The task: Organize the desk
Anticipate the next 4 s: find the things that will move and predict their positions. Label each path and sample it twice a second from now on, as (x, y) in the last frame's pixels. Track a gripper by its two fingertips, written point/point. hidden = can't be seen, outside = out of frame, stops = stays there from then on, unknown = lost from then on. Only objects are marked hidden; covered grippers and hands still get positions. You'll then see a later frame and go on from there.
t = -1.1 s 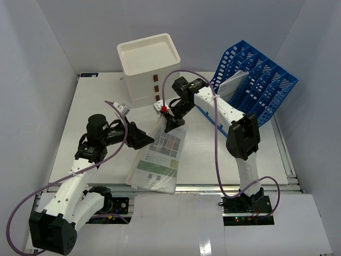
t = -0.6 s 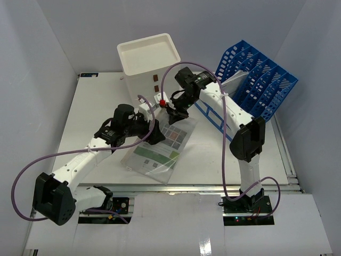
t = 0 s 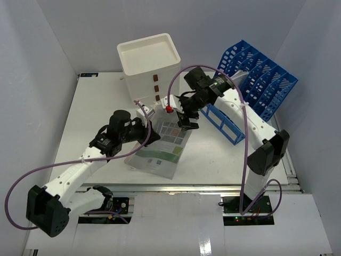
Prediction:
clear document pouch with printed sheet: (161, 142) (174, 104) (199, 55) (211, 50) (218, 47) (221, 49) (220, 61) (221, 71) (220, 71)
robot's left gripper: (160, 136)/(160, 136) (169, 103)/(169, 103) (190, 60)/(190, 60) (202, 54)/(202, 54) (214, 55)/(214, 55) (219, 54)/(219, 54) (215, 63)/(219, 65) (204, 70)/(217, 79) (153, 110)/(166, 124)
robot's right gripper: (182, 130)/(177, 113) (225, 112)/(233, 93) (223, 139)/(231, 120) (223, 148)/(231, 129) (221, 151)/(229, 134) (220, 153)/(227, 135) (219, 154)/(227, 136) (220, 153)/(228, 136) (227, 138)/(242, 127)

